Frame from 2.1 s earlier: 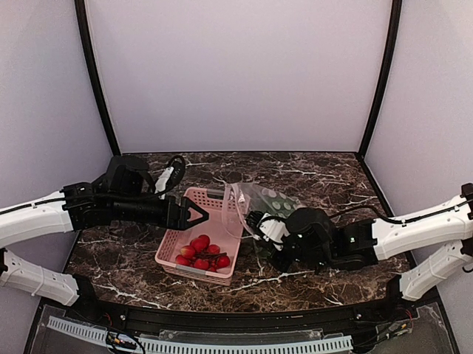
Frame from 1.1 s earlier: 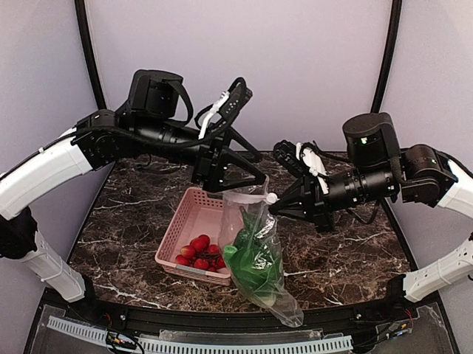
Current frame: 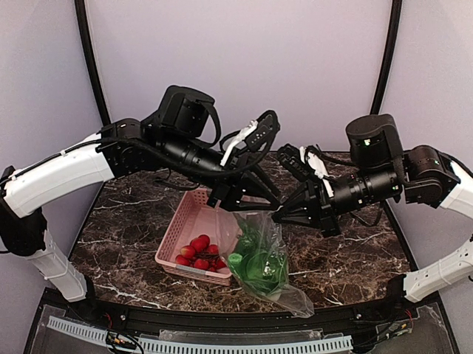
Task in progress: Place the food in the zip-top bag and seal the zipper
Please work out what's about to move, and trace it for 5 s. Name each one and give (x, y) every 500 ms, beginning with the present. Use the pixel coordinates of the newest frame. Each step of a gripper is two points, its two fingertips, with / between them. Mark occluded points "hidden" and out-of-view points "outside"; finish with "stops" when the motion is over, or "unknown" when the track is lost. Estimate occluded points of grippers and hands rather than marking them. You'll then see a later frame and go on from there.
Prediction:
clear zip-top bag: (259, 258) (259, 259) (262, 254) (264, 247) (263, 243) (263, 243) (263, 243) (263, 243) (263, 244) (264, 243) (265, 240)
green leafy bok choy: (265, 270) (266, 272) (270, 270) (275, 265) (279, 262) (279, 262) (279, 262) (279, 262) (280, 263) (282, 261) (284, 258)
green cucumber: (241, 265) (241, 267) (243, 266) (248, 264) (252, 265) (251, 265) (251, 264) (251, 264) (252, 265) (255, 264) (258, 261)
left gripper: (281, 195)/(279, 207) (281, 202)/(280, 208) (283, 196)/(282, 201) (285, 191)/(283, 196) (285, 190)/(284, 195) (285, 190)/(284, 196) (283, 186)/(285, 198) (289, 190)/(289, 199) (290, 196)/(289, 201) (289, 195)/(288, 199) (284, 192)/(283, 197)
right gripper: (273, 215)/(273, 218) (274, 217)/(275, 221) (288, 202)/(287, 214) (295, 192)/(293, 207) (288, 196)/(287, 203) (289, 195)/(288, 200) (288, 195)/(288, 198) (289, 195)/(289, 198) (289, 194)/(289, 198) (290, 193)/(290, 197) (293, 187)/(293, 191)

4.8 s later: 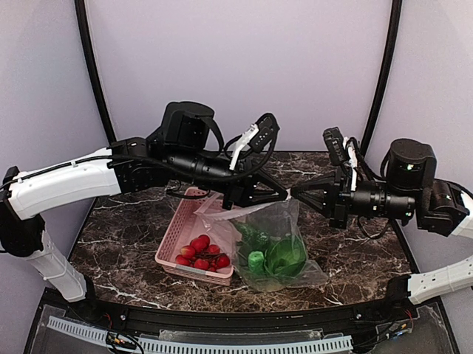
clear zip-top bag: (265, 242) (266, 237) (266, 232) (268, 230) (271, 228) (274, 227) (274, 227) (272, 223) stops
green leafy bok choy: (283, 260) (286, 254) (286, 246) (287, 245) (289, 244) (291, 245) (291, 245) (286, 239) (280, 233) stops
green cucumber: (256, 263) (261, 258) (266, 251) (269, 249) (271, 248) (275, 247) (274, 247) (277, 238) (286, 223) stops
left gripper: (287, 192)/(287, 198) (276, 191)/(275, 195) (260, 189)/(259, 193) (246, 191)/(244, 195) (230, 194)/(228, 198) (217, 195)/(216, 199) (214, 194)/(212, 198) (213, 187)/(212, 191) (214, 175)/(213, 179) (168, 174)/(168, 178) (132, 181)/(130, 187)
right gripper: (291, 190)/(291, 193) (297, 182)/(297, 185) (304, 176)/(304, 179) (310, 174)/(311, 177) (316, 173)/(317, 176) (323, 172)/(323, 176) (323, 172)/(323, 176) (318, 164)/(323, 176) (308, 163)/(322, 188) (326, 170)/(334, 188) (345, 175)/(353, 196)

